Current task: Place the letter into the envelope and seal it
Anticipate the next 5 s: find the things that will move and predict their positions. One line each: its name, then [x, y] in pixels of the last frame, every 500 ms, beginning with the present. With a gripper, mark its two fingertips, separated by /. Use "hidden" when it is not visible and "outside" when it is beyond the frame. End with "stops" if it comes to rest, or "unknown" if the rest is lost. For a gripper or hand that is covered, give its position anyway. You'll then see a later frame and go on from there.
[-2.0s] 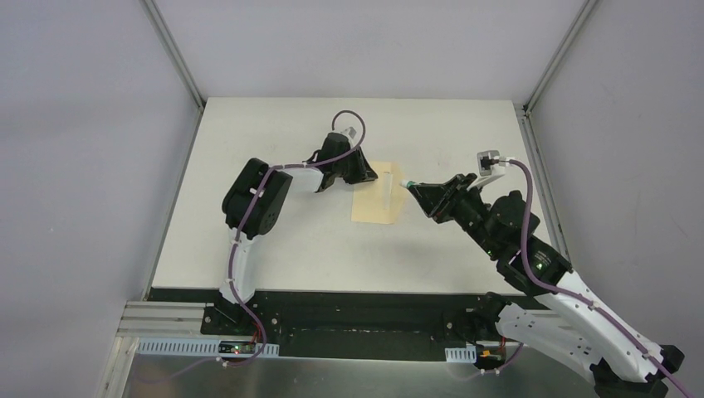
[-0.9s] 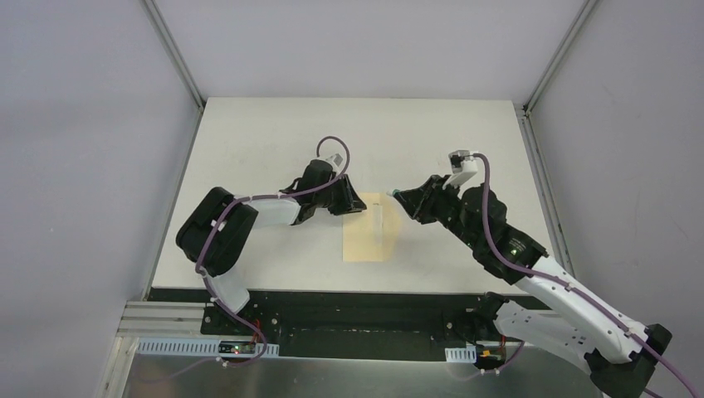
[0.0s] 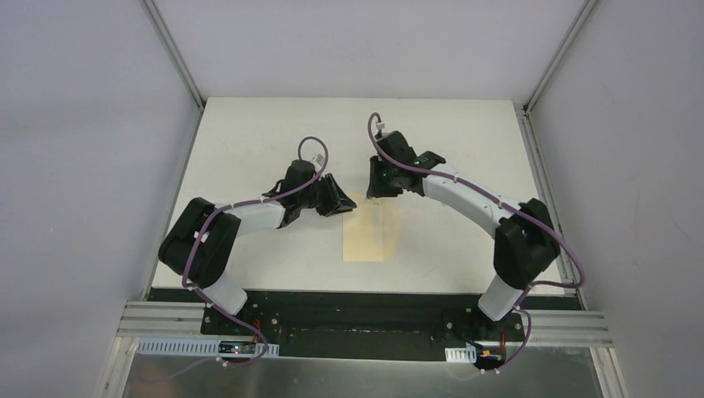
tan paper envelope: [371, 228] [371, 228] [371, 228] [367, 228] [363, 228] [361, 229] stops
green and white glue stick: [375, 192] [373, 202] [372, 202] [370, 204] [368, 205] [367, 206] [367, 206] [366, 207] [366, 208] [362, 211] [359, 215]
robot's left gripper: [353, 206]/[356, 204] [354, 207]/[356, 205] [355, 206]/[356, 204] [355, 205]/[356, 204] [355, 204]/[356, 203] [352, 201]/[354, 199] [342, 229]/[345, 227] [344, 238]/[345, 237] [340, 223]/[341, 222] stops
robot's right gripper: [370, 194]/[375, 194] [371, 206]/[376, 206] [370, 206]/[375, 206] [369, 206]/[374, 205] [367, 209]/[373, 208] [364, 212]/[370, 211] [364, 212]/[370, 211] [364, 212]/[369, 211] [364, 213]/[369, 212] [360, 215]/[365, 214] [356, 219]/[361, 218]

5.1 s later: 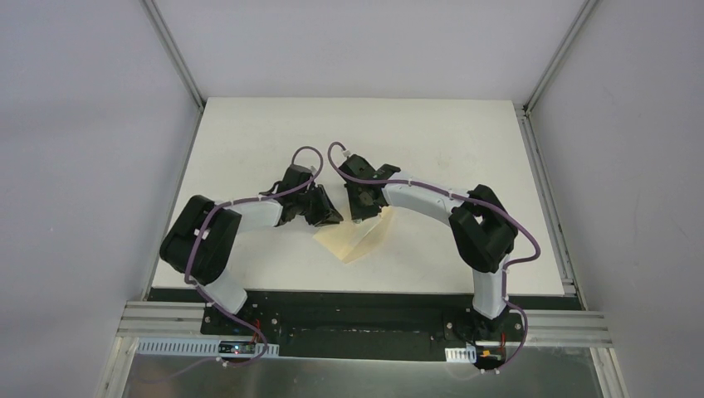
robot's left gripper: [340, 219]/[343, 218] [332, 233]/[334, 232] [330, 230]/[331, 229] stops

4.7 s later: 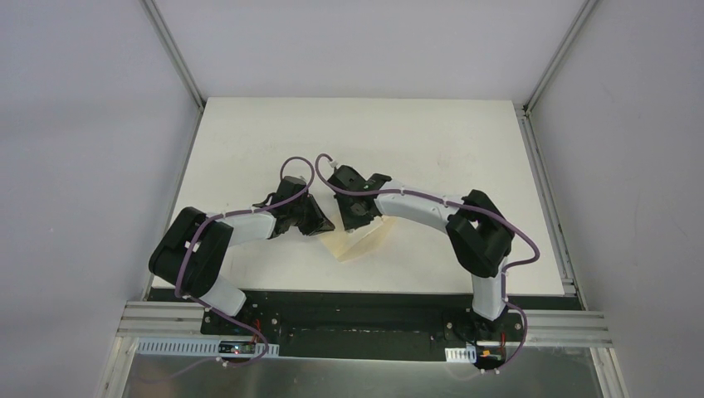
green and white glue stick: [351, 224] [351, 222] [354, 214] [355, 209] [357, 203] [364, 193] [365, 192] [359, 198] [354, 204] [352, 211] [351, 217]
robot's right gripper: [348, 228]/[353, 227] [348, 227]/[353, 225] [353, 218]/[358, 217] [353, 212]/[358, 211] [357, 207]/[362, 206] [363, 197]/[368, 197] [364, 196]/[369, 196] [356, 202]/[361, 202] [352, 209]/[358, 208] [350, 217]/[355, 215] [350, 222]/[355, 221]

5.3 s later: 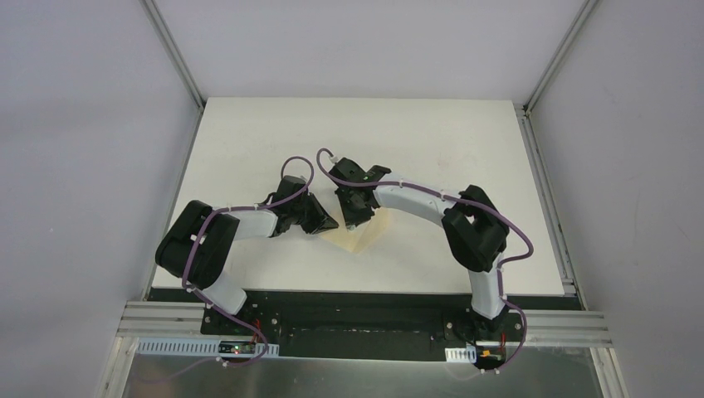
green and white glue stick: [351, 221] [352, 222] [365, 205] [387, 171] [388, 144] [387, 130] [384, 129] [380, 128] stops
robot's left gripper: [335, 225]/[335, 225] [335, 225]/[336, 225] [335, 223]/[338, 221] [343, 185]/[353, 181] [352, 160]/[361, 148] [373, 138]/[376, 119] [374, 124]/[374, 113] [374, 120]/[374, 116] stops
robot's right gripper: [350, 226]/[355, 225] [349, 231]/[354, 230] [359, 207]/[364, 207] [387, 168]/[391, 170] [388, 139]/[390, 142] [382, 125]/[383, 127] [375, 125]/[377, 127] [373, 124]/[376, 126] [373, 127]/[379, 129] [385, 129]/[392, 133] [381, 137]/[386, 140]

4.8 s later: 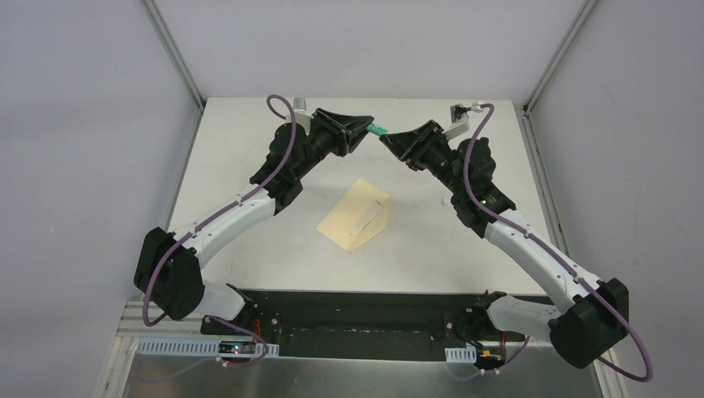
green and white glue stick: [376, 130] [376, 131] [377, 131] [377, 132] [377, 132] [376, 132] [375, 132] [346, 152] [329, 186] [325, 201] [328, 206]
robot's left gripper: [372, 122]/[372, 118] [372, 124]/[372, 120] [373, 125]/[373, 121] [373, 125]/[373, 121] [375, 126]/[376, 119] [376, 124]/[376, 119] [376, 122]/[376, 118] [343, 143]/[344, 140] [332, 183]/[336, 182] [330, 192]/[333, 190] [329, 192]/[333, 191]
robot's right gripper: [382, 136]/[388, 140] [379, 137]/[384, 140] [379, 137]/[384, 140] [380, 136]/[383, 138] [379, 134]/[382, 136] [374, 134]/[376, 135] [373, 132]/[376, 134] [386, 158]/[403, 168] [391, 205]/[406, 216] [383, 217]/[394, 226] [374, 222]/[381, 227]

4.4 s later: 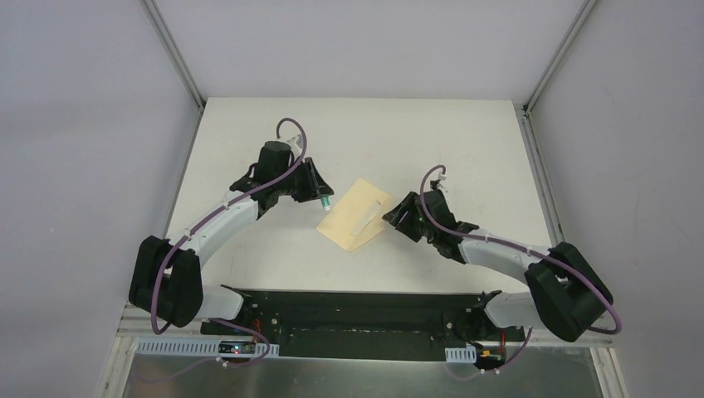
tan paper envelope: [355, 215] [358, 216] [360, 217] [365, 232] [370, 239] stops
green and white glue stick: [324, 200] [328, 205] [331, 210] [340, 224] [342, 236] stops
robot's left gripper: [330, 192]/[333, 190] [329, 192]/[333, 191] [332, 197]/[336, 196] [348, 218]/[351, 218] [348, 231]/[351, 231] stops
robot's right gripper: [384, 216]/[396, 225] [375, 220]/[382, 226] [382, 220]/[382, 221] [389, 227]/[390, 227] [394, 235]/[399, 236] [392, 229]/[400, 231] [395, 215]/[412, 218] [381, 229]/[389, 230] [383, 232]/[387, 232] [379, 232]/[381, 232] [375, 231]/[379, 232]

